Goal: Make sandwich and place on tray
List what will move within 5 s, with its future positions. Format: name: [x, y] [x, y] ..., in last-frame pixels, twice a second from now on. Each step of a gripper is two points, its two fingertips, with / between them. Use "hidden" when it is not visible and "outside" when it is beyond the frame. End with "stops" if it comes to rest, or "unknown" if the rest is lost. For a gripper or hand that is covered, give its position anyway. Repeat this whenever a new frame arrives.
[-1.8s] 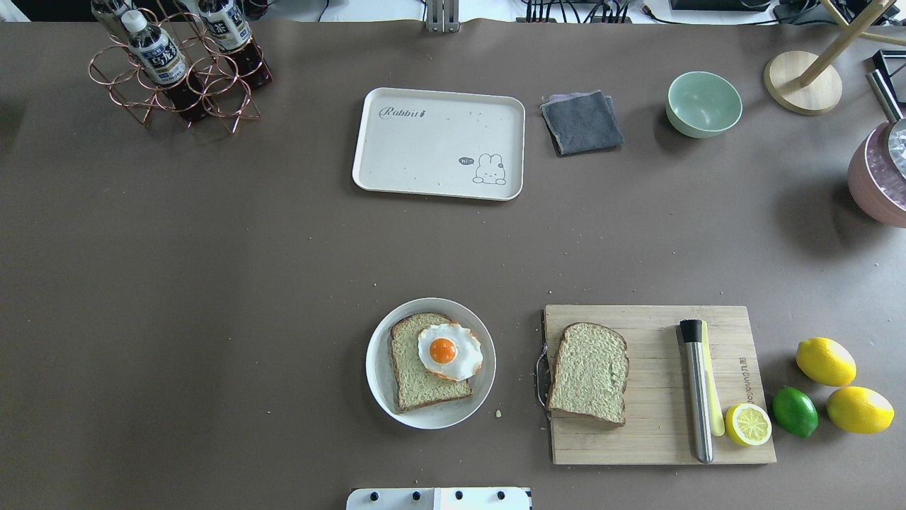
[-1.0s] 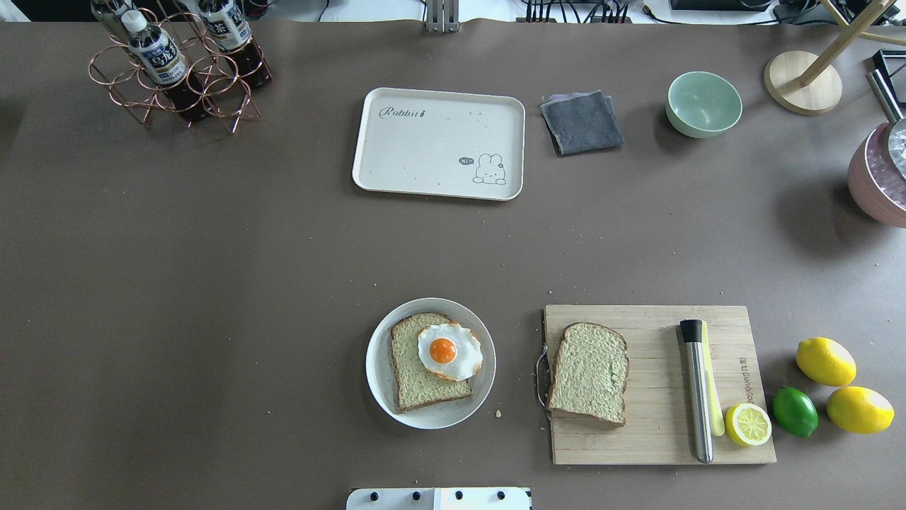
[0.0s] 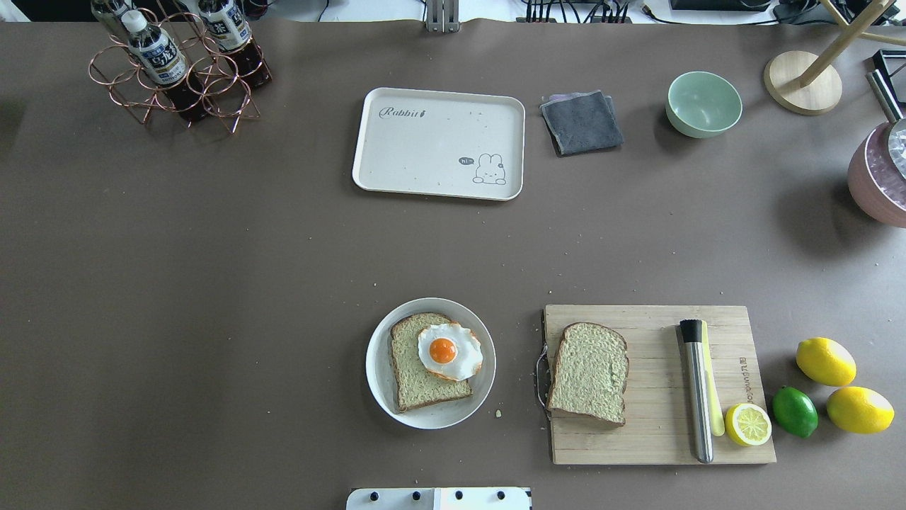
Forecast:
robot's right gripper: outside outside outside outside outside outside outside outside [886, 158]/outside [750, 188]/[802, 184] [640, 262]/[690, 259]

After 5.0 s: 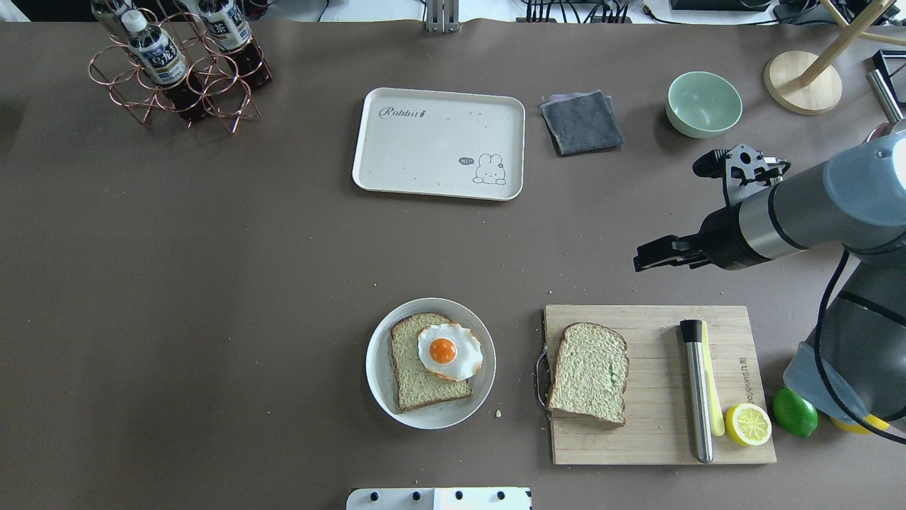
plain bread slice: [589, 374] [589, 374] [589, 374] [589, 374] [590, 374] [590, 374] [588, 358] [542, 330] [455, 352] [430, 363] [431, 363]
robot's right gripper: [638, 265]/[688, 262] [618, 334]/[667, 334] [604, 365]/[653, 369] [600, 372]/[647, 375] [597, 377]/[639, 379] [611, 379]/[620, 379] [614, 362]/[619, 362] [577, 334]/[580, 334] [472, 354]/[475, 354] [454, 368]/[457, 368] [458, 366]/[461, 366]

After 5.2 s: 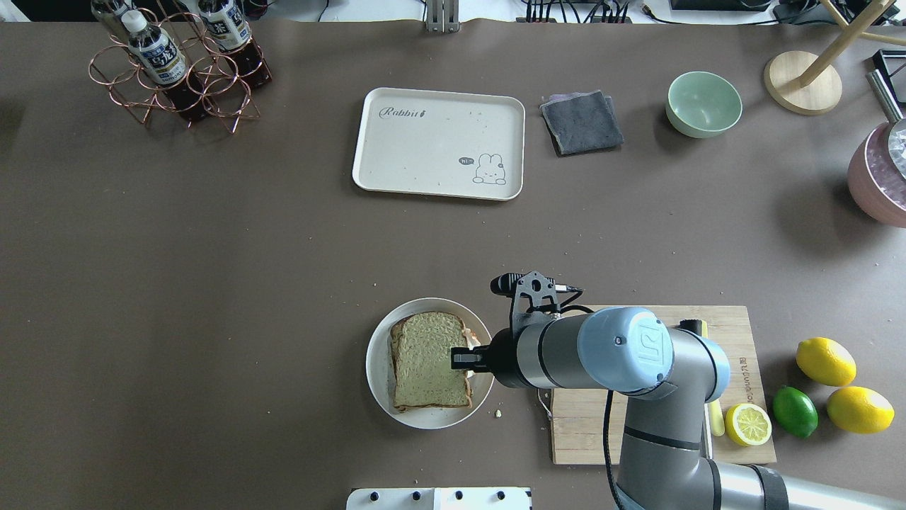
plain bread slice: [432, 361] [433, 361] [433, 361] [433, 361] [433, 361] [433, 361] [433, 361] [434, 361] [439, 360] [444, 357] [452, 335]
round white plate: [430, 363] [430, 363] [430, 363] [430, 363] [430, 363] [430, 363] [430, 363] [431, 363] [436, 362] [441, 360] [447, 337]
plain bread slice: [429, 363] [429, 363] [429, 363] [429, 363] [429, 363] [429, 363] [429, 363] [430, 362] [435, 361] [440, 359] [447, 336]
fried egg: [450, 351] [450, 351] [450, 351] [450, 351] [450, 351] [450, 351] [450, 351] [451, 351] [456, 351] [461, 349] [466, 326]
robot's left gripper: outside outside outside/[8, 202] [98, 260]/[142, 245] [179, 300]/[227, 286] [251, 321]/[302, 311] [329, 335]/[378, 325] [342, 352]/[385, 345] [361, 369]/[393, 363] [379, 366]/[384, 364] [389, 351]/[390, 350]
robot's right gripper: [458, 361]/[464, 361] [452, 340]/[483, 341] [475, 297]/[525, 304] [534, 246]/[583, 260] [553, 238]/[601, 254] [557, 238]/[604, 254] [560, 238]/[607, 254] [557, 241]/[605, 255] [555, 244]/[603, 258] stops

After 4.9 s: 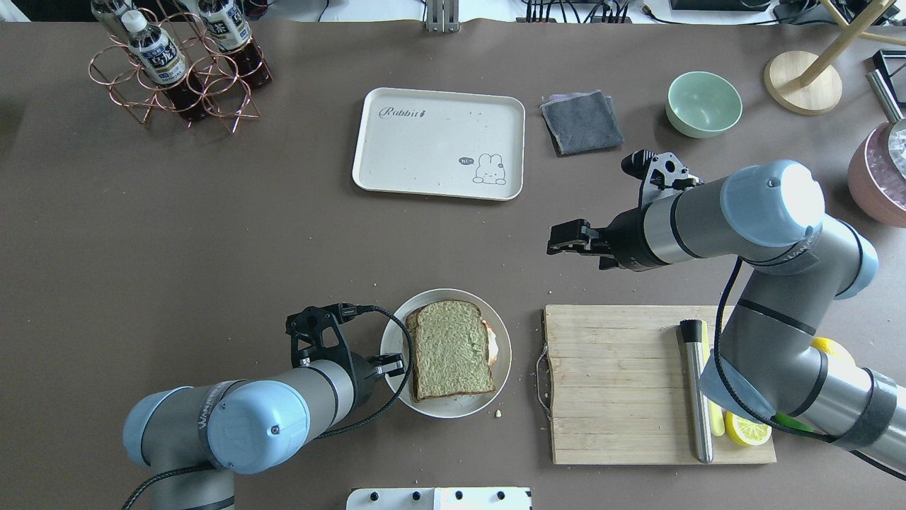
plain bread slice: [452, 350] [452, 289] [444, 189] [440, 132] [436, 123] stops
round white plate: [446, 353] [448, 292] [440, 193] [434, 135] stops
plain bread slice: [447, 351] [447, 291] [440, 193] [436, 136] stops
fried egg: [466, 341] [468, 279] [458, 179] [449, 123] [445, 115] hidden hidden hidden hidden hidden hidden
robot's left gripper: [385, 357]/[387, 356] [389, 309]/[391, 308] [380, 215]/[381, 214] [388, 155]/[389, 154] [386, 155]/[387, 154] [379, 151]/[388, 143] [338, 149]/[375, 118] [262, 168]/[313, 143] [141, 142]/[211, 132] outside/[40, 98] outside
robot's right gripper: [550, 248]/[598, 262] [556, 250]/[604, 264] [594, 248]/[641, 260] [608, 242]/[656, 253] [608, 237]/[656, 249] [608, 233]/[656, 245] [604, 226]/[651, 239] [634, 207]/[683, 217] [728, 186]/[782, 179] [871, 183]/outside outside

